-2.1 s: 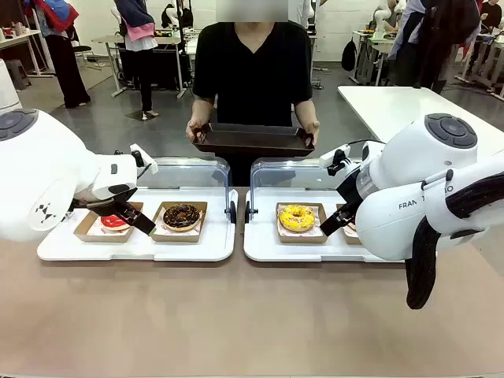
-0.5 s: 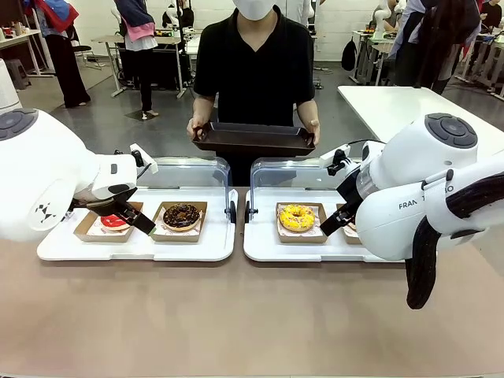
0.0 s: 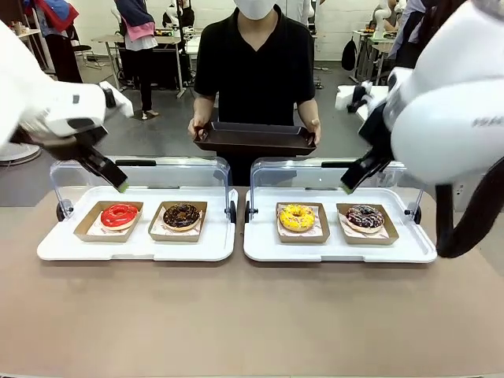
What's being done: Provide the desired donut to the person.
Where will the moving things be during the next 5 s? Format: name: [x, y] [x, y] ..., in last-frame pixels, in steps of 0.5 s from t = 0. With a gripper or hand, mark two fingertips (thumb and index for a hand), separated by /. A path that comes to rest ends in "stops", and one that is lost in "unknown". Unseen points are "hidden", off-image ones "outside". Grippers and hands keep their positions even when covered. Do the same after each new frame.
dark serving tray with handles: [255, 139] [256, 139] [256, 139] [255, 139] [255, 139] [254, 140] [254, 140] [254, 140] [253, 140] [251, 131] [246, 128]
hand on the left: [194, 136]/[201, 135] [195, 137]/[202, 135] [195, 137]/[202, 135] [194, 137]/[201, 135] [194, 137]/[201, 135] [194, 138]/[201, 136] [193, 138]/[200, 137] [194, 136]/[200, 138] [193, 137]/[200, 141] [190, 128]/[197, 131] [186, 124]/[194, 128]
hand on the right: [317, 143]/[310, 142] [318, 143]/[311, 142] [318, 143]/[311, 142] [317, 143]/[310, 142] [317, 143]/[310, 142] [317, 143]/[309, 143] [317, 143]/[309, 143] [316, 136]/[310, 136] [311, 97]/[312, 103] [301, 111]/[295, 127] [298, 121]/[298, 144]
robot's left gripper: [122, 188]/[94, 168] [106, 162]/[75, 142] [106, 163]/[76, 143] [79, 149]/[63, 133] [27, 142]/[35, 132] outside/[10, 134] [0, 149]/[20, 132] stops
robot's right gripper: [378, 167]/[348, 187] [394, 143]/[360, 164] [394, 143]/[361, 164] [414, 124]/[393, 135] [439, 132]/[447, 142] [470, 139]/[483, 147] [477, 137]/[490, 144] stops

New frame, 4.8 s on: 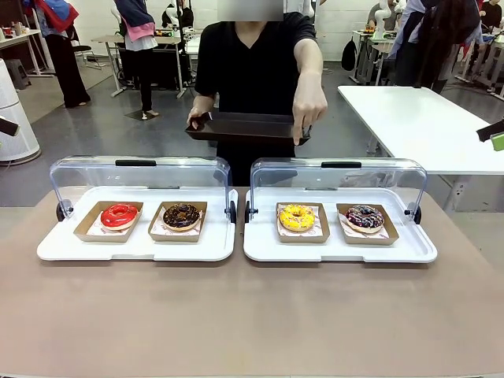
dark serving tray with handles: [248, 128] [242, 128] [234, 129] [229, 131] [233, 132] [245, 131] [250, 131] stops
hand on the left: [187, 124]/[195, 128] [182, 125]/[190, 128] [174, 127]/[182, 130] [170, 128]/[178, 132] [175, 128]/[183, 132] [184, 127]/[191, 130] [187, 127]/[196, 131] stops
hand on the right: [298, 121]/[296, 144] [296, 122]/[297, 146] [291, 126]/[293, 150] [289, 127]/[291, 151] [291, 125]/[294, 150] stops
robot's right gripper: [479, 137]/[492, 144] [479, 137]/[492, 144] [479, 137]/[492, 144] [479, 137]/[492, 144] [415, 159]/[428, 172] [357, 185]/[366, 204] [346, 186]/[355, 207] [348, 186]/[356, 207] [342, 184]/[347, 208] [328, 199]/[331, 227] [322, 217]/[326, 244]

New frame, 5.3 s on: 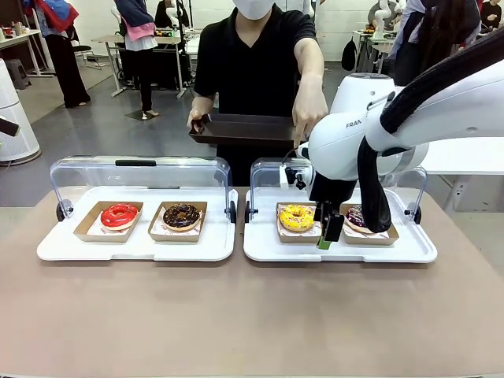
robot's right gripper: [317, 223]/[321, 248] [316, 222]/[320, 247] [316, 223]/[320, 248] [322, 227]/[326, 252] [315, 227]/[319, 251] [319, 225]/[324, 249] [320, 229]/[324, 252] [318, 232]/[322, 252] [317, 236]/[320, 251] [318, 244]/[318, 245] [316, 244]/[316, 244]

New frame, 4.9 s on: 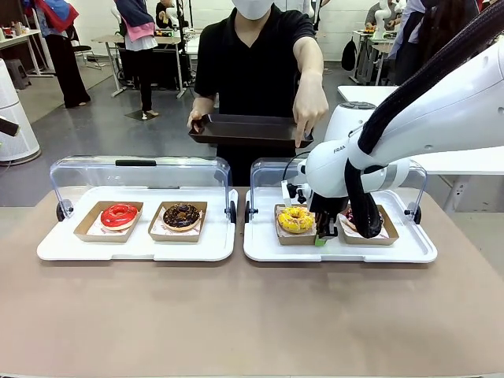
yellow donut in a paper box: [300, 224] [292, 210] [283, 195] [277, 180] [275, 165] [272, 150] [272, 150] [272, 150] [273, 145] [275, 135] [278, 126]
dark serving tray with handles: [251, 131] [250, 131] [249, 131] [248, 129] [245, 124] [243, 120] [243, 136] [242, 143] stops
hand on the left: [188, 126]/[197, 130] [188, 127]/[196, 130] [187, 127]/[196, 131] [185, 125]/[193, 128] [179, 120]/[188, 123] [174, 114]/[184, 117] [163, 128]/[172, 139] [159, 132]/[167, 147] [156, 132]/[164, 147] stops
hand on the right: [296, 123]/[297, 147] [301, 126]/[299, 142] [306, 129]/[302, 137] [310, 128]/[304, 132] [311, 122]/[305, 126] [313, 117]/[306, 120] [325, 129]/[318, 140] [326, 133]/[319, 146] [325, 133]/[317, 147] stops
robot's right gripper: [317, 244]/[318, 244] [308, 241]/[308, 241] [308, 232]/[308, 233] [302, 181]/[302, 181] [299, 168]/[300, 169] [298, 168]/[298, 168] [298, 168]/[298, 168] [298, 168]/[298, 168] [298, 156]/[298, 157] [298, 125]/[298, 126] [299, 129]/[299, 129]

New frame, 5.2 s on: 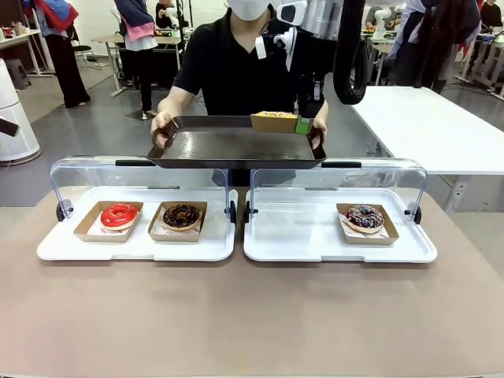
yellow donut in a paper box: [279, 122] [281, 133] [283, 139] [284, 143] [283, 145] [283, 146] [283, 143] [285, 138] [286, 133] [287, 128] [289, 128]
dark serving tray with handles: [238, 143] [237, 142] [236, 142] [236, 143] [234, 143] [234, 145] [233, 143] [239, 138] [246, 133] [252, 128] [254, 128]
hand on the left: [156, 129]/[161, 146] [157, 129]/[161, 145] [156, 130]/[161, 145] [155, 130]/[160, 146] [154, 131]/[158, 147] [152, 132]/[157, 149] [150, 130]/[156, 147] [163, 130]/[169, 141] [175, 131]/[183, 135] [187, 132]/[196, 129] [189, 131]/[198, 129]
hand on the right: [321, 132]/[315, 146] [321, 131]/[315, 146] [320, 131]/[314, 146] [319, 132]/[314, 146] [317, 132]/[312, 146] [316, 133]/[311, 148] [317, 131]/[313, 143] [317, 130]/[312, 138] [317, 130]/[311, 132] [317, 129]/[310, 126] [319, 130]/[312, 126]
robot's right gripper: [300, 132]/[300, 132] [301, 143]/[302, 143] [304, 148]/[304, 148] [304, 143]/[309, 154] [303, 141]/[308, 153] [303, 136]/[310, 152] [326, 118]/[334, 136] [403, 128]/[414, 152] [421, 148]/[431, 172] stops

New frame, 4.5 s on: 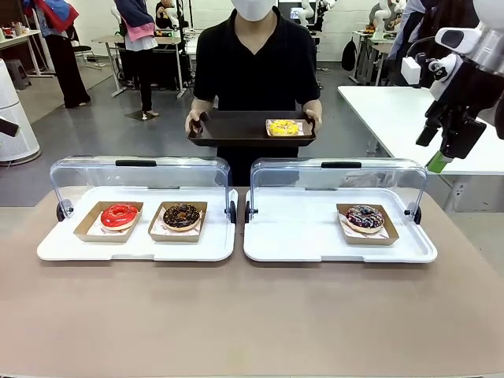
hand on the left: [187, 132]/[196, 129] [189, 131]/[198, 129] [191, 132]/[199, 130] [191, 131]/[200, 129] [192, 131]/[200, 129] [192, 131]/[201, 129] [187, 117]/[183, 123] [180, 96]/[173, 108] [181, 110]/[177, 133] [180, 126]/[180, 152] [177, 127]/[177, 154]
robot's right gripper: [422, 146]/[431, 170] [422, 146]/[431, 170] [422, 134]/[431, 156] [480, 116]/outside [489, 149]/outside [486, 144]/outside stops

